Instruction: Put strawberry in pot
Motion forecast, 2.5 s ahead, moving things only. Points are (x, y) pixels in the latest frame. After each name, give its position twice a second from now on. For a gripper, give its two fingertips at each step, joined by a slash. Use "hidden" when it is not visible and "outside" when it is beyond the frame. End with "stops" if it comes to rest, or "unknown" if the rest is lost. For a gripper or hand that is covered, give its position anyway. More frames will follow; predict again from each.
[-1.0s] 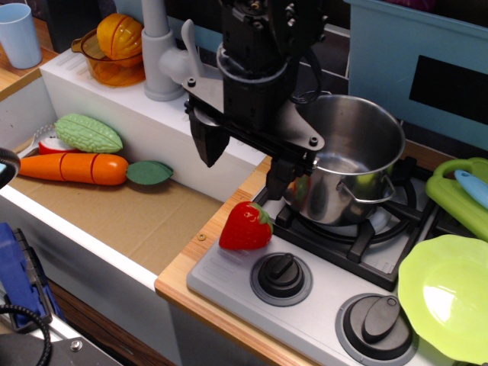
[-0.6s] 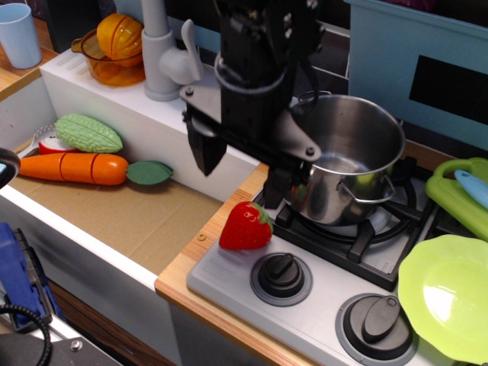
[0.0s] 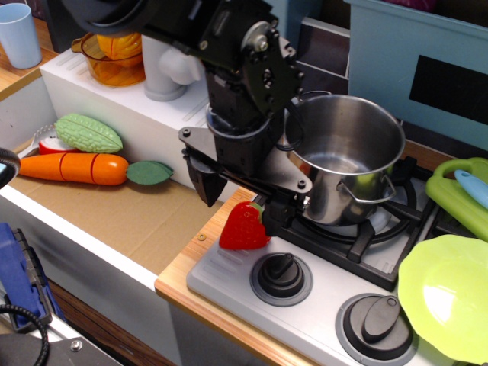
red toy strawberry: (246, 227) (242, 226) (241, 226) (224, 176) (273, 98) (345, 86)
black robot gripper: (210, 206)/(271, 236) (208, 225)/(263, 252) (212, 241)/(259, 260) (192, 188)/(248, 211) (235, 107)/(294, 133) (308, 97)/(365, 124)

